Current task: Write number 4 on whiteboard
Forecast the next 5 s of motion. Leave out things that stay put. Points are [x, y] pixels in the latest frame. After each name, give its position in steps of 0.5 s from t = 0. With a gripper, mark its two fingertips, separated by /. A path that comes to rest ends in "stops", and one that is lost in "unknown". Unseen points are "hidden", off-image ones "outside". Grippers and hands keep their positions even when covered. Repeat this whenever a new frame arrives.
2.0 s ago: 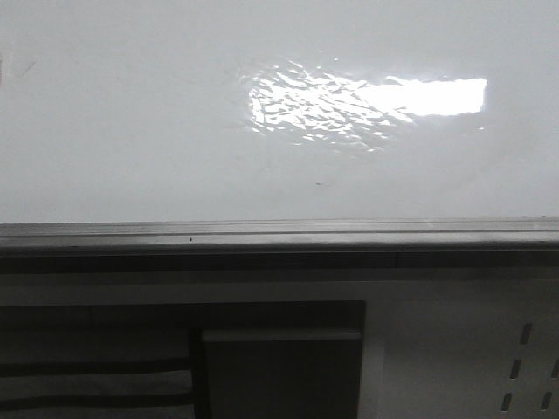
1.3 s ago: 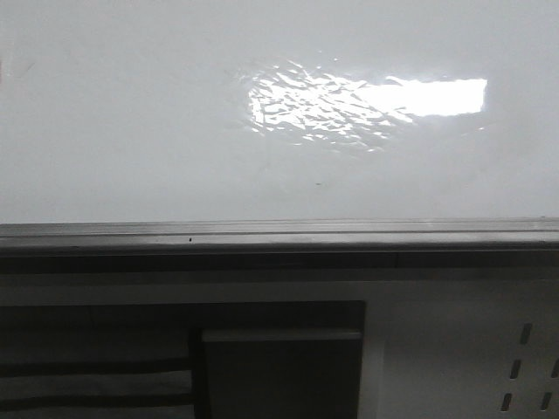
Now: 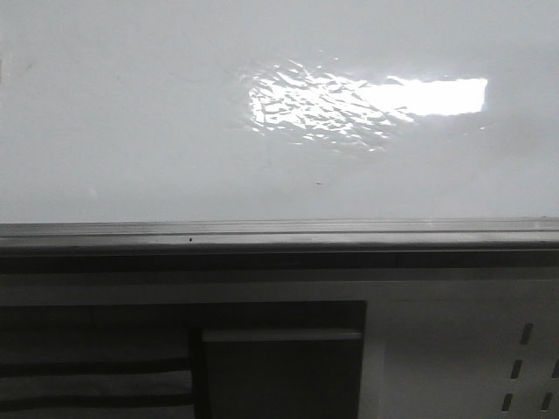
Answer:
tape-wrapped black marker: hidden hidden hidden hidden hidden hidden [0, 68] [25, 45] [124, 33] [246, 36] [269, 37]
robot's left gripper: outside outside outside outside outside outside/[15, 85] outside/[7, 76] [13, 72]/[25, 72] [140, 11]/[146, 13] [288, 17]/[291, 19] [295, 14]/[297, 17]

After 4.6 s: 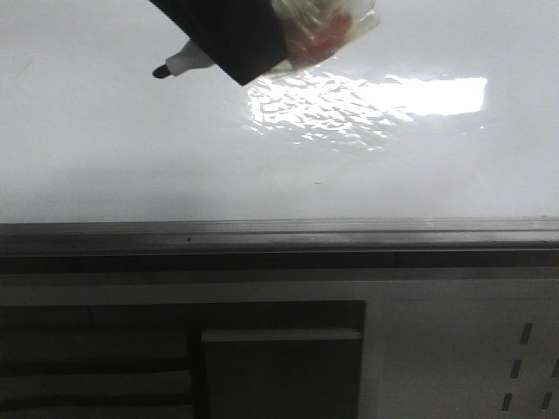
tape-wrapped black marker: [271, 37] [269, 37] [268, 37] [342, 37] [436, 37] [470, 43] [415, 56] [384, 85] [429, 75] [425, 105] [406, 124]
robot's left gripper: [299, 11]/[302, 13] [294, 14]/[296, 18] [291, 16]/[293, 20] outside outside outside outside outside outside outside outside
robot's right gripper: outside outside outside outside outside outside [455, 36]/[465, 39] [406, 70]/[417, 72] [485, 76]/[495, 78] [418, 73]/[428, 75] [442, 63]/[448, 63]

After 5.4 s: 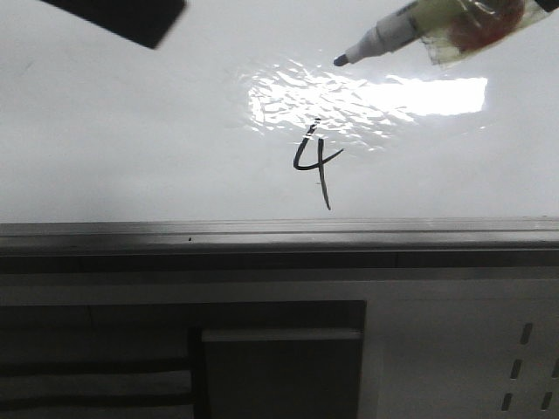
robot's left gripper: outside outside/[452, 11] [436, 11]/[449, 23] [443, 9]/[449, 16] outside outside outside outside outside outside outside

